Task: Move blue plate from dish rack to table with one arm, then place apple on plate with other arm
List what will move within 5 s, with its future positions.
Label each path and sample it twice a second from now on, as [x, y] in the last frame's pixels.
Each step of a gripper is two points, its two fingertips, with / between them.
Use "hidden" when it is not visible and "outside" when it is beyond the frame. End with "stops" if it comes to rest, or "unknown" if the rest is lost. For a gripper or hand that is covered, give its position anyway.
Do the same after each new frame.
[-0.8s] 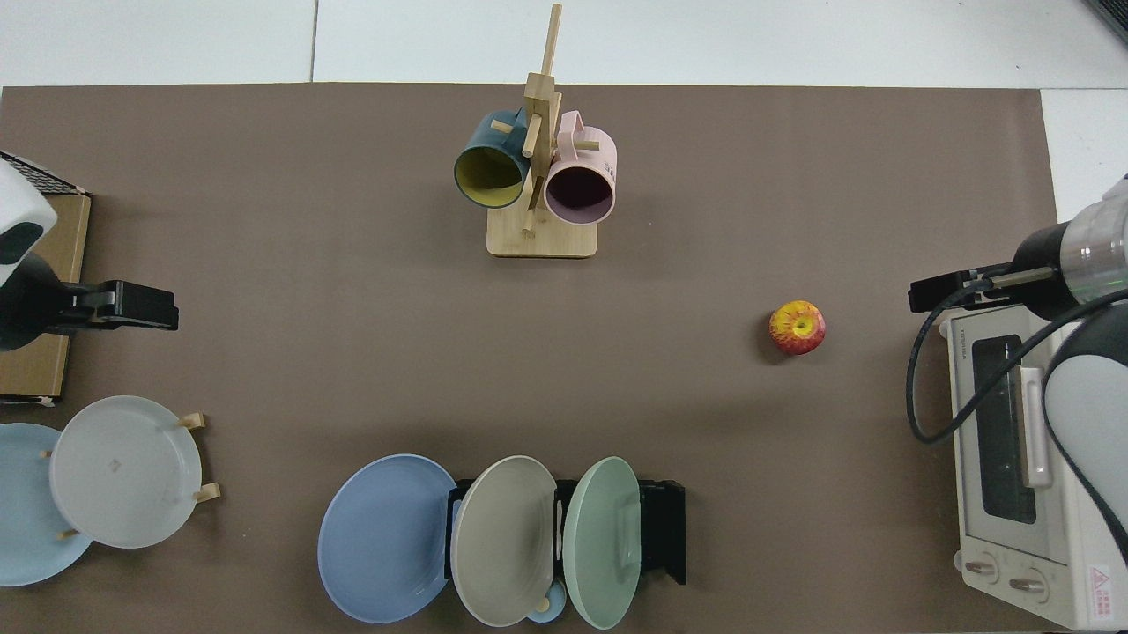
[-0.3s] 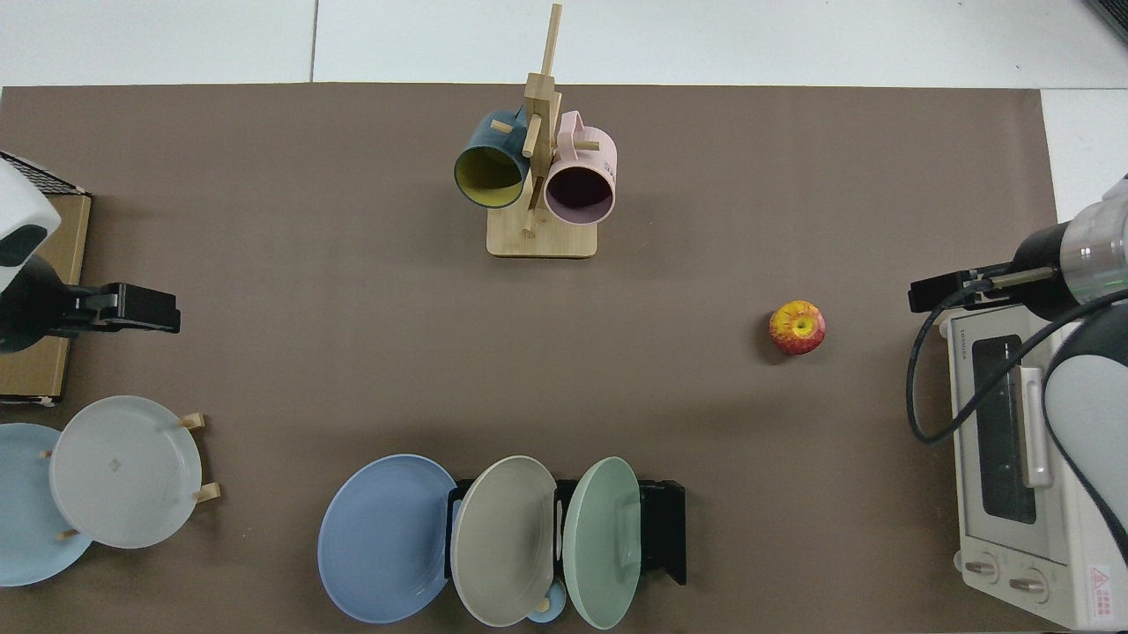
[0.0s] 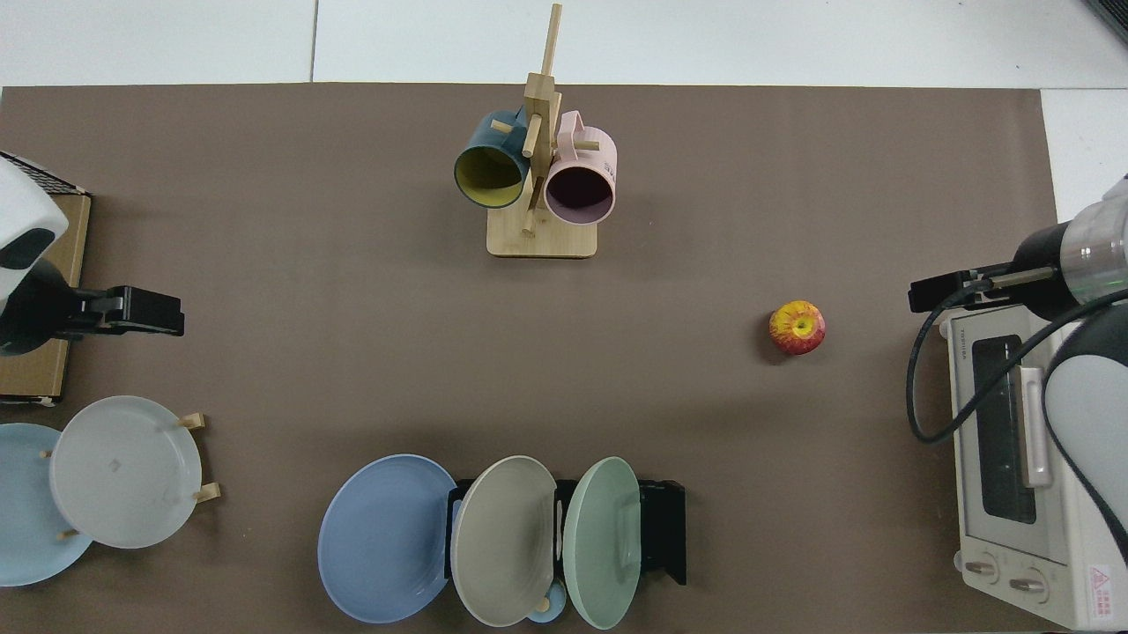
blue plate: [386, 537] [386, 537] [386, 537] [386, 537] [386, 537] [386, 537] [386, 537] [387, 534] [388, 528] [386, 507] [365, 457]
red and yellow apple: [797, 328] [797, 328] [797, 328] [797, 328] [797, 328] [799, 336] [800, 340] [808, 327] [821, 311] [841, 305] [871, 304]
robot's left gripper: [179, 326]/[86, 331] [222, 374]/[124, 379] [326, 485]/[231, 495] [362, 496]/[278, 515] [370, 502]/[292, 520] [355, 503]/[298, 509] [349, 503]/[306, 507] [342, 501]/[308, 504] [336, 501]/[322, 502] [320, 504]/[316, 504] [287, 480]/[282, 481]
robot's right gripper: [1001, 293]/[916, 302] [1002, 293]/[916, 302] [911, 296]/[837, 305] [859, 323]/[795, 327] [839, 332]/[778, 334] [840, 304]/[778, 306] [823, 332]/[764, 335] [819, 330]/[771, 333] [844, 302]/[791, 305] [871, 295]/[814, 300] [902, 297]/[839, 303]

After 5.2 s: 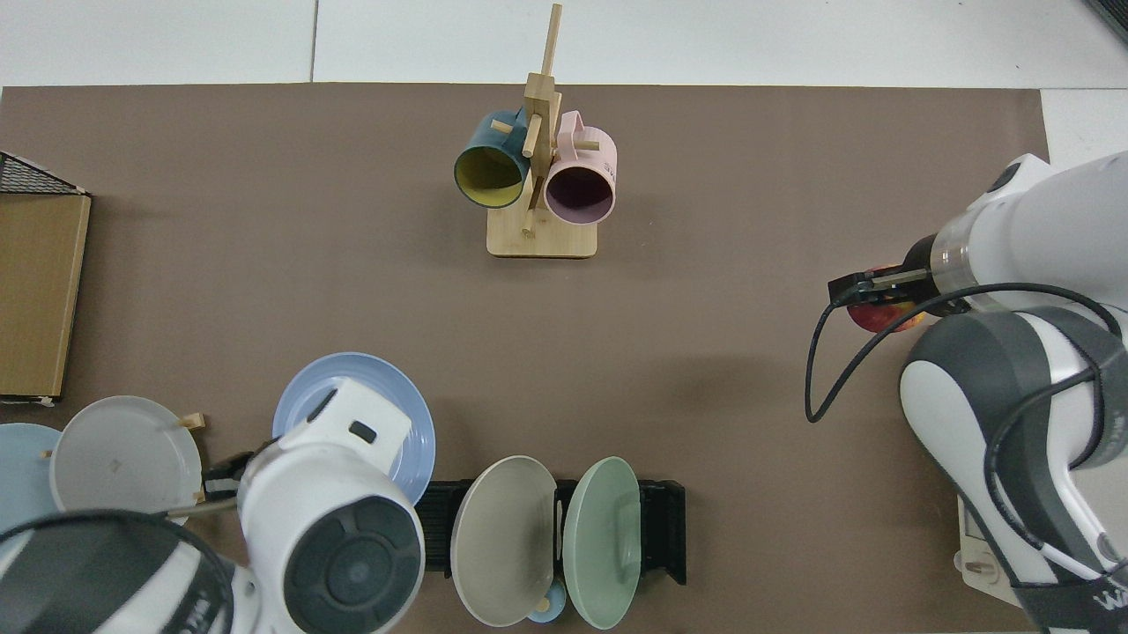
blue plate: [354, 433] [418, 308] [527, 324] [537, 343] [548, 365] stops
red and yellow apple: [885, 303] [890, 305] [888, 310] [881, 319] [841, 331] [826, 331] [789, 335] hidden hidden hidden [552, 387]
robot's left gripper: [275, 418]/[270, 420] [346, 335]/[343, 337] [462, 353]/[459, 355] [488, 389]/[485, 391] [493, 386]/[478, 394] [482, 356]/[424, 386] [403, 349]/[333, 372] [282, 361]/[194, 373] [178, 367]/[84, 376] [185, 369]/[91, 376] [188, 368]/[94, 376]
robot's right gripper: [908, 290]/[845, 297] [912, 294]/[848, 301] [908, 300]/[844, 307] [895, 316]/[834, 324] [859, 320]/[799, 331] [845, 320]/[786, 331] [748, 342]/[688, 349] [624, 376]/[567, 377] [576, 382]/[526, 382] [584, 369]/[518, 369] [756, 278]/[679, 285]

